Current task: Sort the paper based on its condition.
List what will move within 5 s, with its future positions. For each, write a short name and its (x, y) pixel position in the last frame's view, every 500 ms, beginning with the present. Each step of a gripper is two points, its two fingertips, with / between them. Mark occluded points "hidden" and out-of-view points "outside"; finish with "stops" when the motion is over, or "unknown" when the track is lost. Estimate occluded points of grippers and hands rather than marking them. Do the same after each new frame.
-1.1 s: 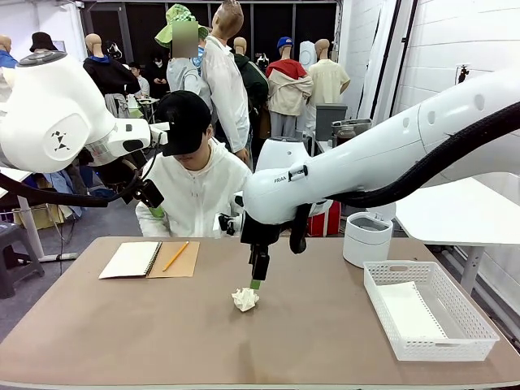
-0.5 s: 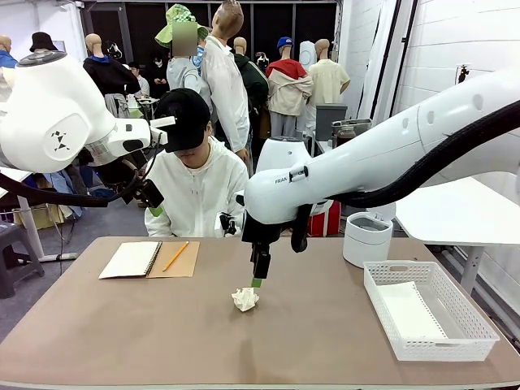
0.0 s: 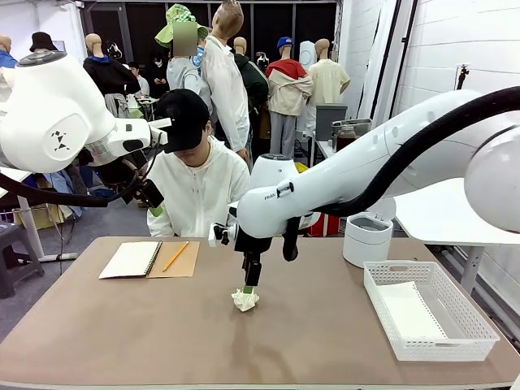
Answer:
crumpled white paper ball: (245, 299) (245, 299) (245, 299) (245, 299) (246, 299) (245, 297) (242, 297) (269, 274) (295, 251) (314, 235) (320, 229)
robot's right gripper: (246, 269)/(247, 291) (246, 278)/(247, 300) (248, 281)/(249, 303) (249, 282)/(250, 304) (250, 287)/(251, 308) (247, 295)/(248, 306) (247, 297)/(247, 297) (266, 268)/(266, 268) (315, 239)/(315, 240) (318, 238)/(318, 238) (322, 235)/(322, 235)

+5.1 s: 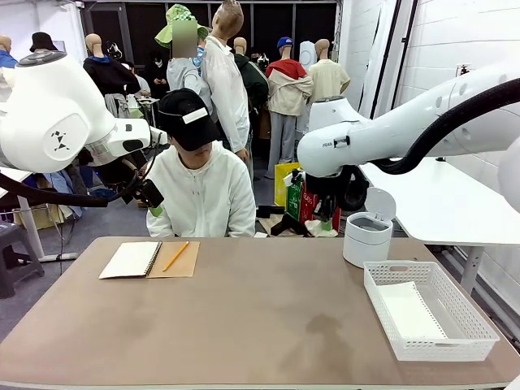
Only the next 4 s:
crumpled white paper ball: (321, 228) (336, 224) (350, 219) (365, 214) (366, 217) (366, 220) (366, 223) hidden hidden
robot's right gripper: (326, 231)/(326, 231) (352, 210)/(352, 210) (366, 207)/(366, 207) (370, 212)/(370, 212) (372, 217)/(372, 217) (376, 217)/(376, 217) (378, 211)/(369, 221) (375, 201)/(357, 219) (376, 199)/(357, 218)

